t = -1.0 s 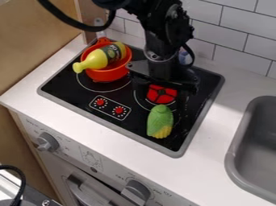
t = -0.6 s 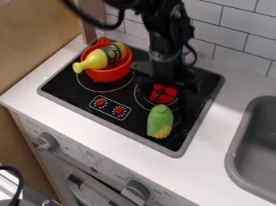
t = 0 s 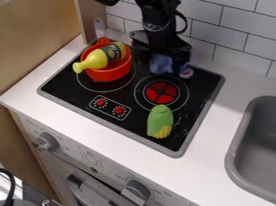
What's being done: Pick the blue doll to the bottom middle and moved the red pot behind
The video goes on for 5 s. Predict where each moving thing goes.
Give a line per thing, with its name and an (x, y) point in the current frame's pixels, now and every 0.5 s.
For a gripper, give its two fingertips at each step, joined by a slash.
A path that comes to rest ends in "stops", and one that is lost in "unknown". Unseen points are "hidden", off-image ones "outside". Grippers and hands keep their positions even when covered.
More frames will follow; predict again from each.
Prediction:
blue plush doll: (170, 62) (172, 61) (178, 57) (178, 60) (169, 69) (141, 50) (99, 31) (95, 36) (79, 35) (75, 50) (91, 89)
black robot gripper: (142, 64)/(178, 72) (147, 70)/(179, 76) (156, 67)/(176, 72) (156, 73)/(169, 76) (144, 79)/(158, 83) (116, 59)/(127, 62) (74, 39)/(83, 42) (67, 42)/(76, 45) (52, 41)/(60, 45) (46, 57)/(53, 60) (56, 97)/(64, 103)

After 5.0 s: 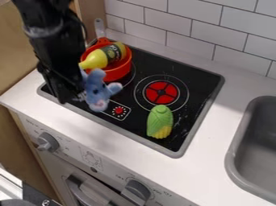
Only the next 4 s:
blue plush doll: (91, 89) (103, 105) (101, 110) (99, 111) (103, 109) (103, 96) (107, 92) (112, 91) (117, 90)
black robot gripper: (56, 97)/(64, 103) (72, 112)/(80, 118) (73, 119)/(81, 126) (70, 120)/(80, 129) (61, 94)/(85, 115) (61, 80)/(86, 100) (65, 77)/(92, 96) (71, 75)/(99, 94) (78, 74)/(106, 92)

